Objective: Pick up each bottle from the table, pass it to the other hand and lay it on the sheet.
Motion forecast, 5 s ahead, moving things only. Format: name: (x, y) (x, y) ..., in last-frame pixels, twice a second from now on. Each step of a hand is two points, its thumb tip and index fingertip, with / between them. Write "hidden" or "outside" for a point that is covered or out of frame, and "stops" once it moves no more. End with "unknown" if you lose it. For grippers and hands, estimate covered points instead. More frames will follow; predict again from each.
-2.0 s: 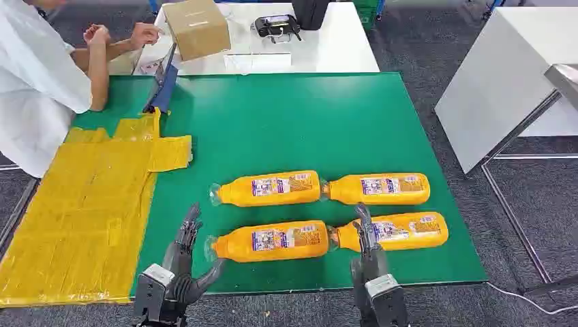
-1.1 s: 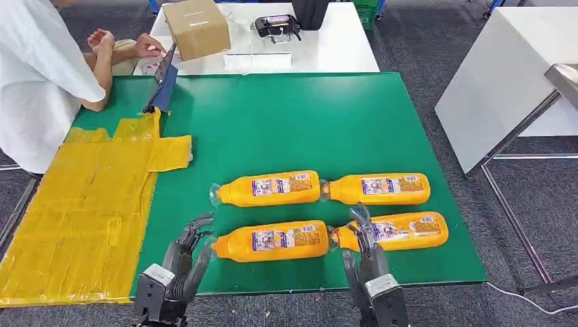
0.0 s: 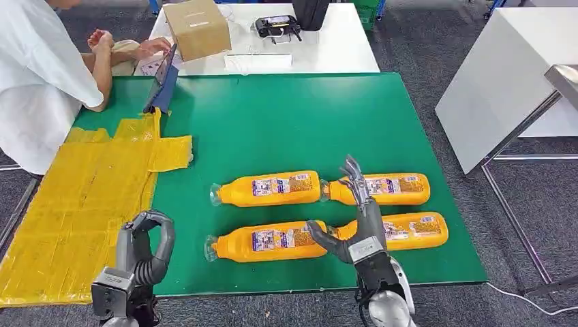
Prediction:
orange detergent bottle: (266, 189) (266, 189) (266, 189) (266, 189) (266, 189) (266, 190) (265, 193) (263, 198) stops
orange detergent bottle: (268, 241) (268, 241) (268, 241) (268, 241) (268, 241) (268, 241) (269, 246) (270, 254) (271, 259) stops
left robot hand: (169, 223)/(170, 220) (184, 223)/(156, 164) (202, 211)/(173, 148) (212, 204)/(185, 142) (214, 201)/(187, 140) (214, 199)/(187, 139) (215, 201)/(193, 141) (216, 206)/(203, 143) (217, 209)/(210, 145) stops
right robot hand: (310, 223)/(347, 157) (298, 196)/(302, 136) (274, 202)/(256, 154) (285, 201)/(287, 159) (289, 205)/(294, 164) (292, 210)/(296, 168) (293, 213)/(293, 173) (292, 213)/(287, 179) (291, 214)/(284, 183) stops
human hand on the left: (98, 32)/(88, 40) (105, 36)/(95, 44) (105, 36)/(95, 44) (105, 36)/(95, 44) (104, 35)/(95, 44) (104, 35)/(94, 43) (104, 35)/(94, 43) (105, 36)/(95, 44) (106, 38)/(96, 46) stops

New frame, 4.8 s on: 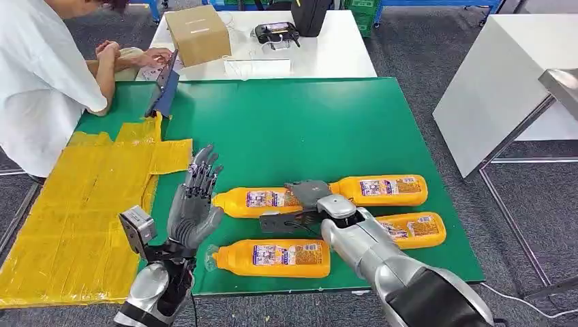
orange detergent bottle: (262, 201) (266, 199) (276, 179) (303, 153) (263, 173) (221, 198) (245, 188) (237, 194) (188, 222) (174, 224) (169, 223)
left robot hand: (219, 210)/(212, 145) (221, 215)/(210, 153) (213, 227)/(198, 165) (215, 233)/(196, 174) (210, 231)/(188, 174) (206, 229)/(182, 173) (209, 238)/(191, 168) (212, 242)/(198, 166) (215, 242)/(202, 166) (207, 242)/(193, 166) (203, 236)/(189, 186)
right robot hand: (291, 215)/(286, 185) (294, 220)/(292, 182) (305, 210)/(307, 168) (314, 197)/(336, 157) (274, 223)/(296, 174) (235, 249)/(255, 193) (255, 239)/(278, 189) (257, 241)/(275, 190) (235, 257)/(236, 201) (224, 254)/(221, 199) (219, 254)/(216, 199)
human hand on the right: (163, 62)/(172, 55) (163, 61)/(172, 52) (163, 56)/(172, 50) stops

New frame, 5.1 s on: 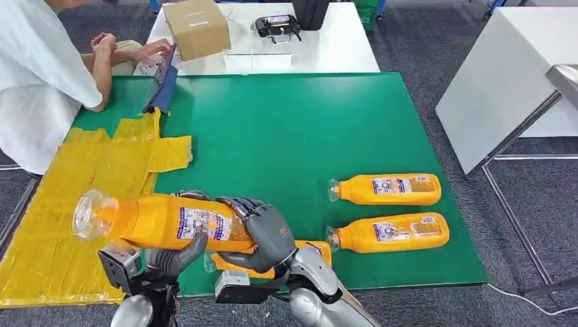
orange detergent bottle: (169, 222) (178, 188) (138, 187) (123, 188) (124, 191) (126, 195) (127, 196) (122, 180) (99, 115) (103, 104) (108, 93)
orange detergent bottle: (271, 259) (271, 259) (271, 259) (272, 261) (273, 263) (274, 266) (275, 266) (279, 273) (288, 283) stops
left robot hand: (202, 234)/(188, 191) (213, 184)/(172, 159) (164, 190)/(143, 162) (153, 188)/(132, 156) (166, 182)/(135, 142) (180, 175)/(137, 129) (185, 174)/(134, 125) (188, 182)/(133, 132) (190, 206)/(131, 143) (189, 207)/(129, 144) (188, 209)/(126, 145)
right robot hand: (219, 254)/(216, 199) (224, 275)/(221, 213) (230, 283)/(228, 222) (239, 281)/(240, 224) (249, 274)/(255, 223) (260, 267)/(270, 223) (271, 253)/(284, 231) (283, 242)/(290, 231) (290, 249)/(298, 230) (275, 274)/(278, 230) (261, 300)/(258, 231)
human hand on the left: (102, 34)/(92, 42) (104, 33)/(94, 42) (103, 34)/(93, 42) (103, 35)/(93, 43) (104, 37)/(94, 45) (104, 38)/(95, 46) (92, 66)/(85, 77) (111, 179)/(115, 203) (110, 125)/(127, 131) (94, 92)/(100, 90) (78, 60)/(72, 50)

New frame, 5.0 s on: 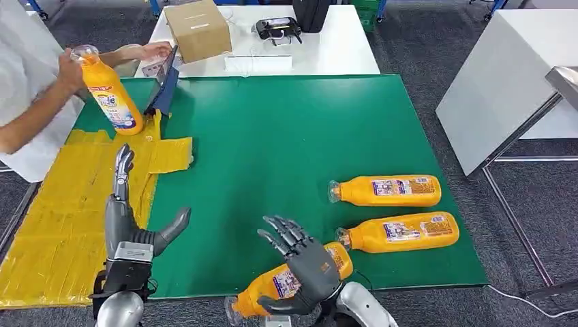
orange detergent bottle: (291, 281) (291, 281) (294, 278) (297, 273) (298, 275) (300, 276) (301, 278) (287, 270) (274, 261) (312, 236) (317, 215)
left robot hand: (188, 209)/(126, 145) (190, 200)/(133, 136) (191, 198)/(136, 137) (189, 210)/(133, 152) (187, 210)/(130, 153) (185, 211)/(128, 155) (183, 212)/(126, 156) (182, 211)/(123, 156) (181, 210)/(120, 156) (177, 217)/(116, 165) (197, 232)/(148, 172)
right robot hand: (261, 300)/(258, 231) (284, 305)/(266, 283) (305, 307)/(278, 275) (303, 294)/(286, 251) (304, 294)/(289, 253) (306, 294)/(292, 255) (307, 294)/(295, 257) (302, 289)/(285, 244) (296, 284)/(275, 231) (328, 264)/(320, 202) (327, 245)/(330, 185)
human hand on the left: (78, 60)/(72, 50) (98, 39)/(88, 45) (99, 39)/(90, 47) (98, 40)/(88, 48) (98, 41)/(89, 49) (98, 42)/(89, 50) (98, 43)/(89, 51) (98, 41)/(89, 49) stops

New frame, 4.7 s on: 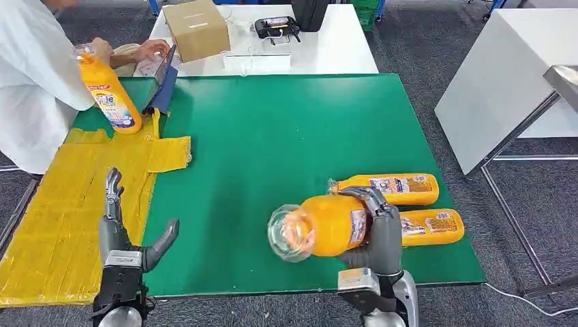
orange detergent bottle: (327, 226) (311, 208) (295, 190) (256, 206) (223, 227) (218, 221) (213, 212) (180, 205) (140, 199) (122, 193) (133, 189)
left robot hand: (175, 220)/(115, 168) (212, 239)/(171, 174) (248, 258)/(227, 181) (253, 261)/(238, 179) (245, 248)/(217, 165) (238, 233)/(209, 166) (225, 216)/(208, 174) (200, 209)/(189, 172) (172, 204)/(166, 168) (167, 203)/(158, 165) (185, 204)/(165, 160)
right robot hand: (341, 257)/(338, 191) (318, 237)/(325, 181) (295, 217)/(312, 172) (264, 232)/(276, 183) (242, 254)/(242, 201) (237, 255)/(238, 201) (232, 256)/(240, 197) (264, 235)/(278, 176) (304, 208)/(326, 150) (337, 191)/(354, 134) (355, 193)/(361, 139)
human hand on the left: (98, 38)/(89, 46) (98, 38)/(89, 46) (98, 38)/(89, 46) (97, 38)/(89, 46) (97, 38)/(88, 46) (98, 38)/(88, 46) (98, 38)/(88, 46) (97, 38)/(88, 46) (96, 37)/(87, 45) (97, 37)/(89, 46) (97, 48)/(88, 58)

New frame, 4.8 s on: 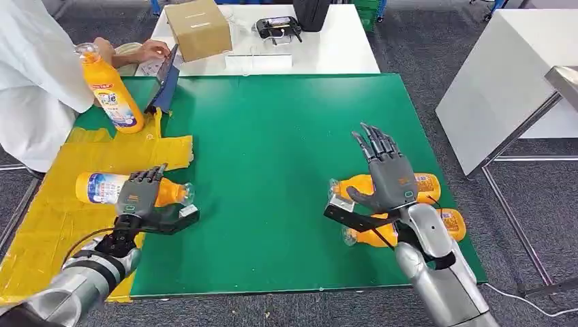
orange detergent bottle: (133, 191) (134, 188) (135, 185) (137, 182) (123, 168) (63, 108) (68, 102) stops
orange detergent bottle: (386, 190) (386, 190) (386, 190) (385, 189) (384, 188) (382, 187) (371, 181) (335, 168) (291, 167) (235, 185) (223, 198)
orange detergent bottle: (405, 228) (410, 237) (416, 246) (420, 251) (416, 245) (415, 246) (418, 250) stops
left robot hand: (183, 207)/(166, 164) (187, 198)/(164, 152) (190, 190)/(162, 141) (196, 185)/(164, 131) (206, 192)/(178, 133) (213, 193)/(187, 134) (217, 198)/(193, 139) (218, 207)/(194, 148) (228, 216)/(200, 157) (250, 223)/(213, 167) (246, 221)/(212, 141)
right robot hand: (349, 190)/(353, 134) (363, 197)/(373, 147) (378, 204)/(394, 161) (388, 208)/(408, 170) (380, 204)/(398, 164) (384, 202)/(394, 169) (376, 200)/(387, 168) (339, 196)/(355, 157) (293, 201)/(314, 161) (235, 220)/(259, 187) (236, 228)/(242, 184)
human hand on the left: (100, 38)/(91, 46) (92, 62)/(83, 75) (84, 87)/(75, 103) (87, 118)/(81, 141) (116, 158)/(121, 187) (85, 133)/(96, 139) (88, 132)/(99, 139) (78, 140)/(85, 146) (70, 146)/(75, 151) stops

